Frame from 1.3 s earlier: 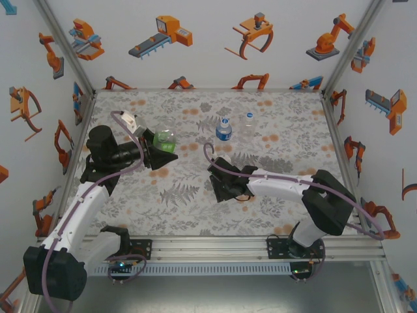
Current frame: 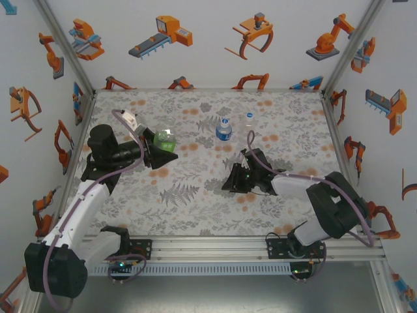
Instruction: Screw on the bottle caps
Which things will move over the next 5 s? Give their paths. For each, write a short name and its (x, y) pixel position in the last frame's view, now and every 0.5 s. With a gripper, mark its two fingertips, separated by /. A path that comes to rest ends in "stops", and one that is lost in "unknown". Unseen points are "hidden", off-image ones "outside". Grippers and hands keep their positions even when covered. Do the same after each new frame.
clear bottle with green label: (166, 137) (166, 136) (166, 136) (166, 136) (170, 139) (177, 148) (189, 167) (192, 179) (192, 186) stops
small translucent bottle cap: hidden hidden hidden hidden hidden hidden (217, 172) (214, 177) (210, 182) (207, 183) (205, 184)
robot's left gripper: (171, 137)/(175, 147) (171, 137)/(175, 146) (171, 136)/(175, 146) (171, 136)/(175, 146) (172, 137)/(175, 147) (178, 145)/(182, 155) (189, 163)/(191, 176) (193, 179)/(191, 193) (194, 181)/(191, 195) (193, 183)/(191, 197) (192, 185)/(190, 199)
robot's right gripper: (225, 178)/(231, 181) (223, 175)/(233, 177) (219, 179)/(229, 177) (221, 181)/(229, 179) (221, 180)/(229, 178) (217, 167)/(224, 164) (213, 171)/(216, 162) (210, 181)/(210, 170) (206, 185)/(205, 175) (203, 187)/(201, 176) (201, 190)/(199, 179)

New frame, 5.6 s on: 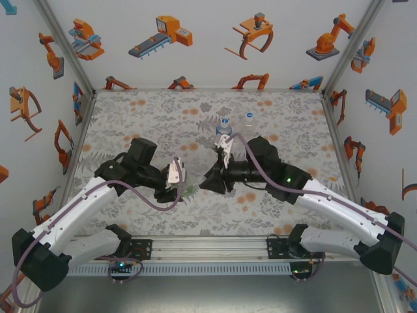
clear bottle with green label: (189, 186) (182, 183) (189, 184) (190, 184) (191, 184) (191, 184) (189, 183) (188, 180) (188, 179) (189, 176) (192, 175)
small translucent bottle cap: (203, 181) hidden (205, 174) (205, 175) (205, 176) (205, 177) hidden (201, 172) (200, 172) hidden hidden
robot's left gripper: (190, 182)/(189, 196) (186, 179)/(186, 192) (194, 178)/(193, 192) (195, 179)/(193, 193) (195, 180)/(193, 193) (195, 180)/(193, 194) (193, 178)/(192, 191) (190, 174)/(191, 187) (192, 174)/(192, 187) (191, 169)/(192, 182) (190, 161)/(193, 186)
robot's right gripper: (198, 176)/(201, 168) (201, 163)/(205, 167) (208, 149)/(218, 149) (203, 180)/(203, 161) (201, 184)/(198, 169) (199, 181)/(197, 171) (198, 163)/(203, 159) (203, 156)/(208, 160) (199, 155)/(205, 159) (199, 155)/(207, 160) (204, 157)/(210, 160)

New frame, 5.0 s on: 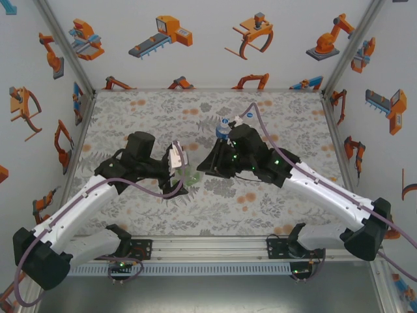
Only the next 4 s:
clear bottle with green label: (192, 175) (223, 162) (238, 140) stops
robot's left gripper: (190, 161)/(193, 186) (187, 158)/(192, 183) (186, 157)/(191, 181) (186, 156)/(191, 181) (184, 154)/(190, 178) (159, 137)/(177, 152) (130, 156)/(152, 160) (124, 149)/(145, 150) (124, 148)/(145, 148)
robot's right gripper: (203, 156)/(210, 160) (226, 145)/(234, 146) (236, 123)/(244, 123) (237, 126)/(245, 125) (236, 125)/(248, 124) (261, 120)/(286, 122) (280, 154)/(303, 156) (282, 144)/(304, 147) (283, 146)/(305, 149)

